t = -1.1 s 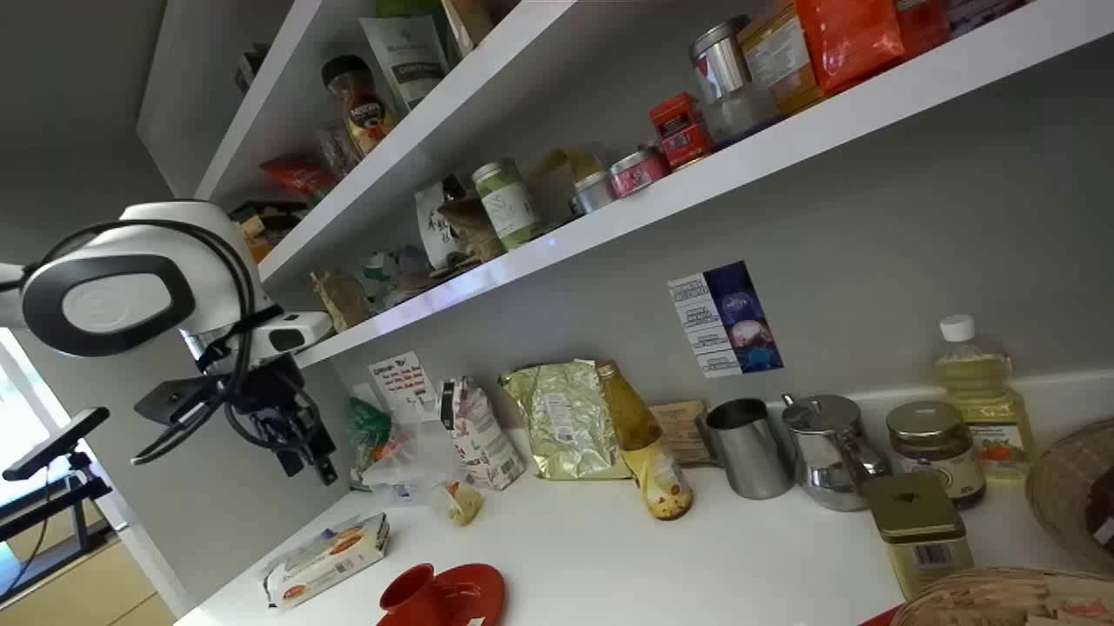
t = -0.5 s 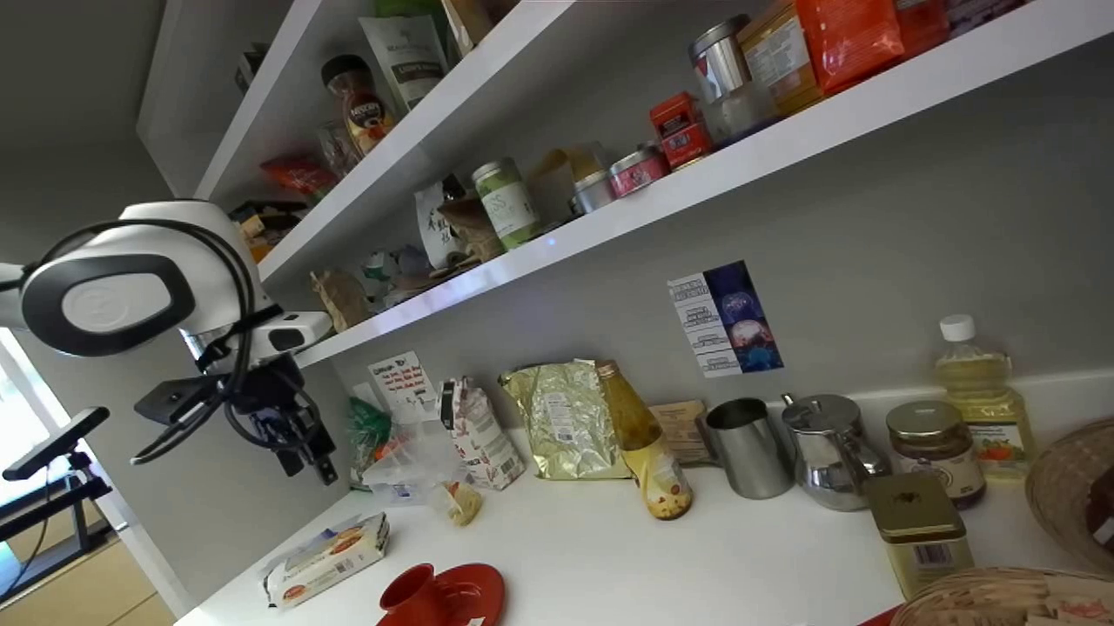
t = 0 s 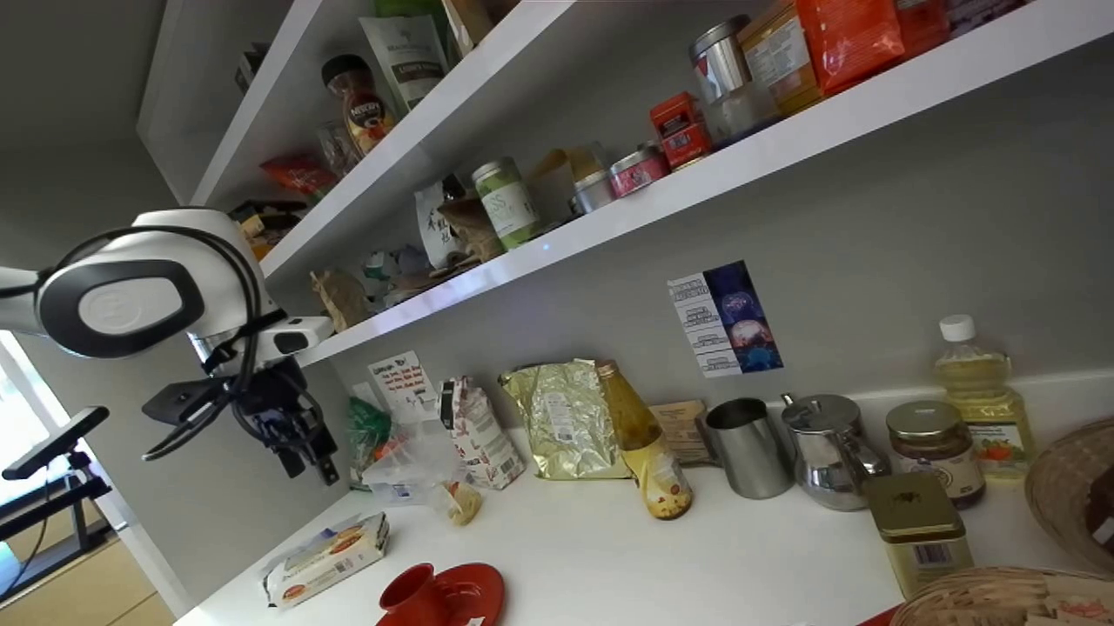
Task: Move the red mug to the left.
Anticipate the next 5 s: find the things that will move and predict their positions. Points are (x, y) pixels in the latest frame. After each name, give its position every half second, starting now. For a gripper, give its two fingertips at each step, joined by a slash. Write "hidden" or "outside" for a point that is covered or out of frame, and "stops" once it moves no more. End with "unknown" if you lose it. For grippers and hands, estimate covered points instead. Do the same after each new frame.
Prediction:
red mug: (418, 602) (418, 602) (418, 602) (418, 602) (418, 602) (418, 602) (418, 602) (417, 603) (412, 602) (404, 586) (387, 569)
gripper: (334, 487)/(302, 477) (364, 501)/(341, 491) (397, 544)/(380, 532) (412, 561)/(395, 549) (426, 576)/(409, 563) (429, 598)/(412, 585) (430, 609)/(412, 595) (428, 624)/(416, 617) (424, 621)/(422, 619) (422, 601)/(420, 600) (394, 569)/(392, 569)

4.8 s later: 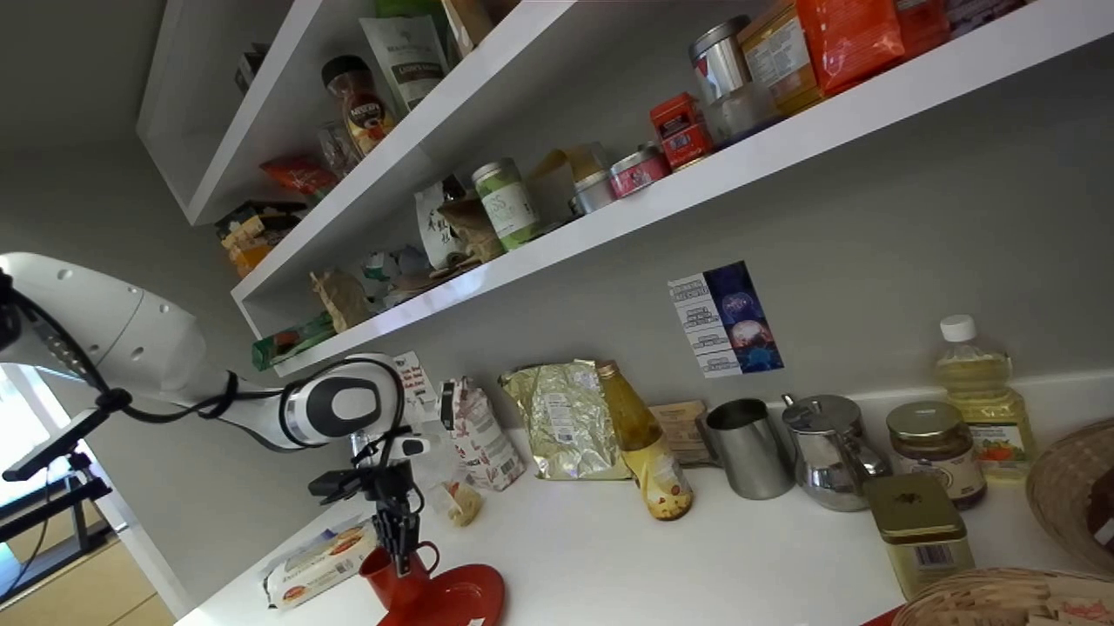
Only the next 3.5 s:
red mug: (399, 576) (369, 558) (352, 556) (359, 571) (374, 579) (379, 580) stops
gripper: (407, 579)/(405, 579) (376, 557)/(374, 558) (359, 552)/(357, 552) (370, 572)/(367, 572) (385, 577)/(383, 577) (390, 575)/(388, 575) (395, 581)/(389, 581) (400, 581)/(384, 581)

